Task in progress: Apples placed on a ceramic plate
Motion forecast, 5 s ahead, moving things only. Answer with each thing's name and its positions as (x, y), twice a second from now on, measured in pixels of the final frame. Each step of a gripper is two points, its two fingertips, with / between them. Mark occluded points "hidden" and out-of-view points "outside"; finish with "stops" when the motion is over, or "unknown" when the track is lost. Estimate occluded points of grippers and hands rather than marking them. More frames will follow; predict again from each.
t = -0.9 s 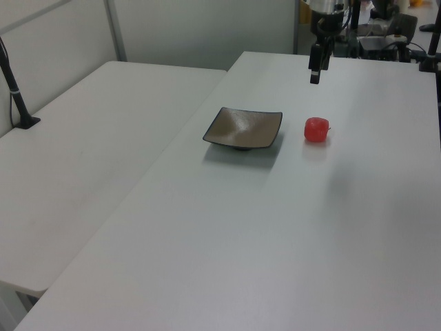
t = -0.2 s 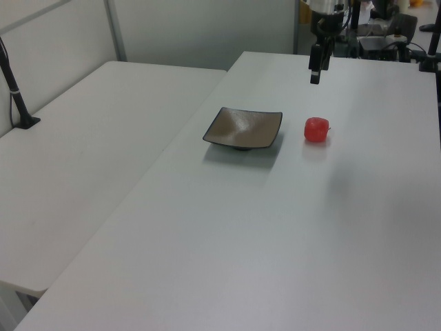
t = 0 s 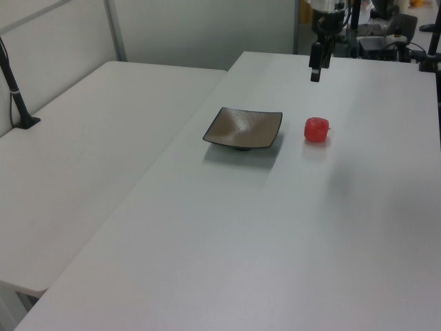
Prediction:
red apple: (316, 130) (316, 130) (316, 130) (316, 130) (316, 130) (316, 130) (316, 130) (306, 114) (282, 95) (268, 104) (261, 114)
gripper: (324, 68)/(314, 81) (321, 69)/(309, 81) (322, 84)/(316, 98) (321, 102)/(317, 117) (320, 107)/(316, 122) (319, 115)/(316, 130) (319, 121)/(317, 132) (309, 109)/(307, 120) (288, 86)/(285, 97) (273, 98)/(268, 109) (271, 108)/(267, 119)

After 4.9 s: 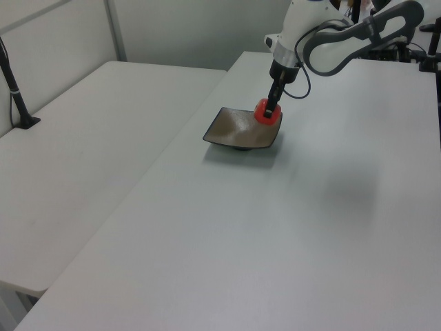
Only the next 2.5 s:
red apple: (267, 112) (241, 121) (240, 126) (248, 128) stops
gripper: (271, 105)/(267, 116) (268, 104)/(262, 121) (278, 99)/(271, 115) (317, 87)/(312, 102) (323, 57)/(316, 69) (320, 67)/(312, 79)

